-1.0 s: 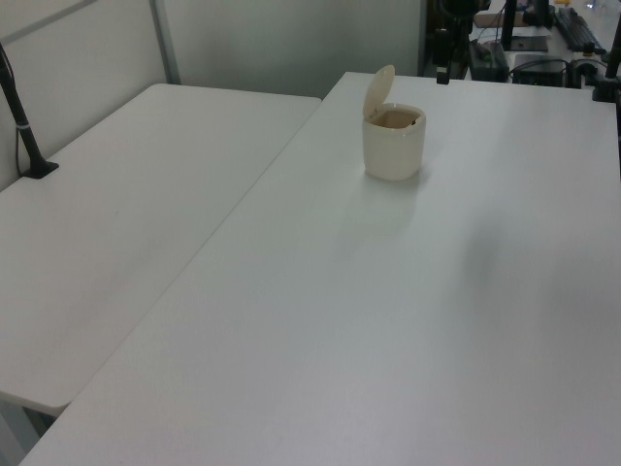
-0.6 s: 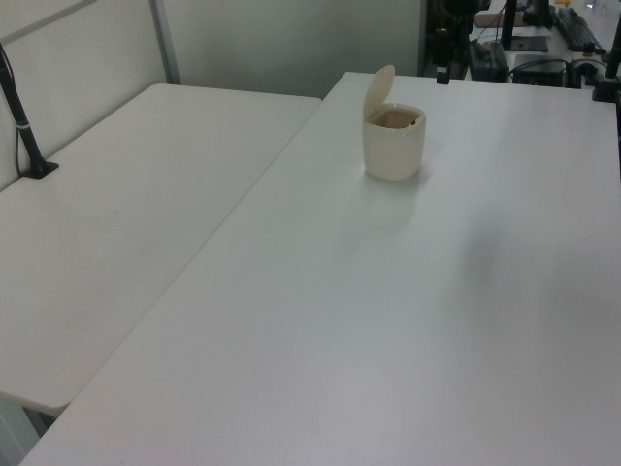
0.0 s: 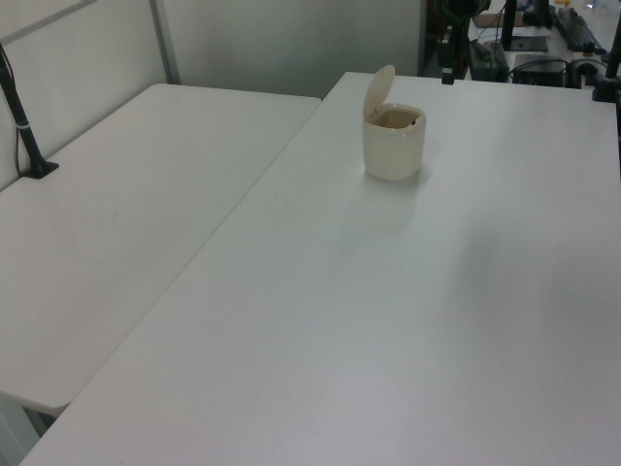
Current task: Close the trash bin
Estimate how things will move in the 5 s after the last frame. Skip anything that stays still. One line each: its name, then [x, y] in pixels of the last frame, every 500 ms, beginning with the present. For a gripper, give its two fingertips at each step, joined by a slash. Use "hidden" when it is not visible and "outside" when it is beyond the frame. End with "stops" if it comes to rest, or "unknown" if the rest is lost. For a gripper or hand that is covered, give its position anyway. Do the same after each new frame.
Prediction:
cream trash bin lid: [378, 92] [378, 92] [378, 92] [379, 93] [384, 98] [393, 115] stops
gripper: [453, 74]/[447, 84] [439, 78]/[438, 78] [395, 51]/[395, 51] [367, 54]/[367, 55] [390, 85]/[389, 85] [408, 114]/[408, 114] [408, 115]/[408, 115] [399, 104]/[399, 104] [405, 90]/[405, 90] [429, 87]/[429, 87] [448, 82]/[443, 92]

